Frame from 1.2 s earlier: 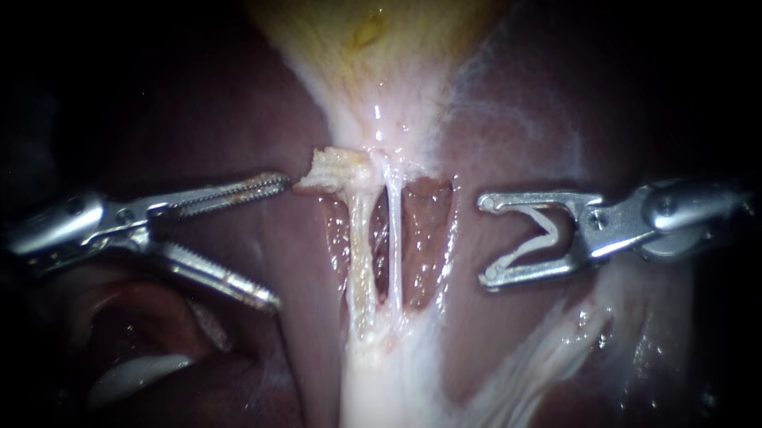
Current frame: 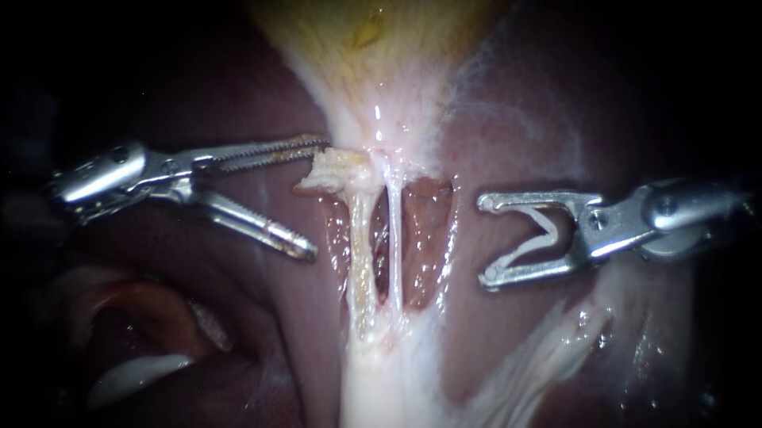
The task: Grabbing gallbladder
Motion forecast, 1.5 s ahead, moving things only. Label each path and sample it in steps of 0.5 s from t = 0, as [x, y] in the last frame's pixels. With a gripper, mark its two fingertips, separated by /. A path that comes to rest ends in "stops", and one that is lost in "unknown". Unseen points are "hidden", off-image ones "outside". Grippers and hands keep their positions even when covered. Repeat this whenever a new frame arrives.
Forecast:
left gripper: [327, 143]/[316, 254] [343, 165]/[340, 221] [352, 180]/[350, 188] [344, 178]/[342, 185]

